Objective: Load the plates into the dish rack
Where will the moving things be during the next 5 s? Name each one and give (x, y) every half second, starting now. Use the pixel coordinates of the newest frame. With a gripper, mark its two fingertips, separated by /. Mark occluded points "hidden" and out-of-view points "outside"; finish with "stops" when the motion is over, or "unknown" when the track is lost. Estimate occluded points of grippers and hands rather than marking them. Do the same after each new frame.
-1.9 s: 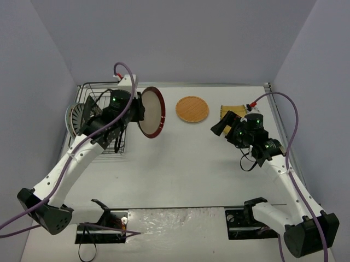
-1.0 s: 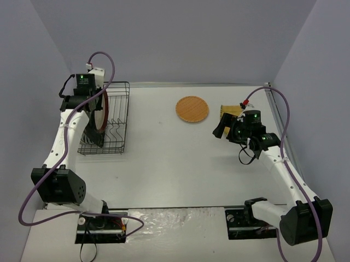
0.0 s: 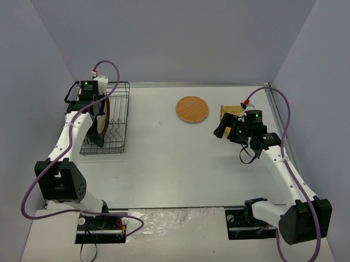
red-rimmed cream plate: (102, 116) (102, 122) stops
yellow woven bamboo tray: (236, 121) (236, 121) (236, 121) (236, 121) (236, 121) (234, 120) (226, 120) (205, 122) (206, 119) (204, 118) (168, 114)
robot's left gripper: (95, 108)/(98, 109) (93, 116)/(98, 116) (78, 105)/(100, 103) (87, 107)/(110, 103) (108, 129)/(128, 126) (120, 133)/(139, 129) (148, 133)/(164, 127) (180, 127)/(192, 123) (190, 131)/(195, 130) (190, 128)/(191, 127) (148, 116)/(149, 115)
robot's right gripper: (215, 132)/(233, 137) (215, 132)/(233, 137) (221, 131)/(239, 139) (239, 136)/(250, 150) (243, 129)/(248, 141) (244, 131)/(245, 132) (236, 129)/(236, 131) (219, 133)/(219, 135) (218, 132)/(218, 133) (216, 131)/(217, 136) (214, 122)/(225, 132)

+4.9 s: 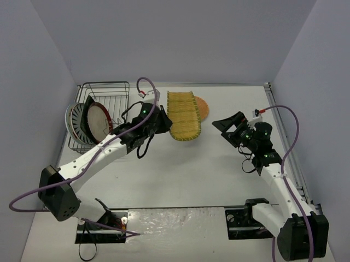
yellow woven bamboo tray: (184, 116) (123, 108) (104, 114) (105, 120) (109, 123) stops
round orange wicker plate: (192, 109) (192, 109) (192, 109) (192, 109) (192, 109) (192, 109) (192, 109) (192, 109) (192, 109) (191, 112) (183, 114)
robot's left gripper: (169, 123)/(171, 122) (102, 101)/(104, 101) (94, 105)/(96, 106) (96, 111)/(97, 112) (101, 118)/(103, 118) (100, 116)/(109, 120) (93, 107)/(116, 108) (108, 125)/(129, 125) (110, 132)/(131, 131) (116, 135)/(135, 134) (129, 135)/(146, 131)
robot's right gripper: (213, 123)/(222, 133) (213, 124)/(225, 133) (214, 125)/(226, 133) (215, 125)/(227, 132) (217, 125)/(229, 133) (217, 125)/(229, 133) (210, 121)/(222, 130) (205, 113)/(213, 119) (202, 111)/(207, 116) (202, 114)/(203, 115) (200, 119)/(200, 120)

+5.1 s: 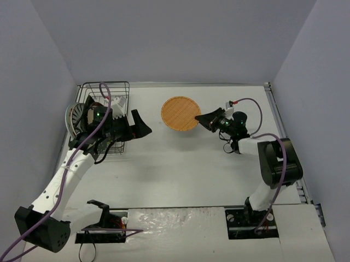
round orange wicker plate: (181, 114) (168, 120) (167, 121) (161, 119) (134, 109) (114, 114) (116, 118) (117, 121) (115, 124) stops
robot's left gripper: (135, 134)/(152, 130) (144, 129)/(159, 124) (151, 124)/(156, 122) (152, 122)/(153, 122) (114, 102)/(115, 102) (106, 103)/(108, 104) (110, 106)/(112, 107) (112, 115)/(113, 116) (108, 117)/(114, 118) (105, 109)/(125, 110) (75, 115)/(103, 115)
robot's right gripper: (195, 117)/(195, 118) (185, 121)/(185, 121) (184, 122)/(184, 122) (183, 124)/(188, 130) (195, 123)/(209, 127) (203, 128)/(218, 131) (207, 127)/(222, 130) (207, 127)/(222, 130) (206, 128)/(221, 131) (207, 125)/(223, 127) (230, 110)/(252, 110)

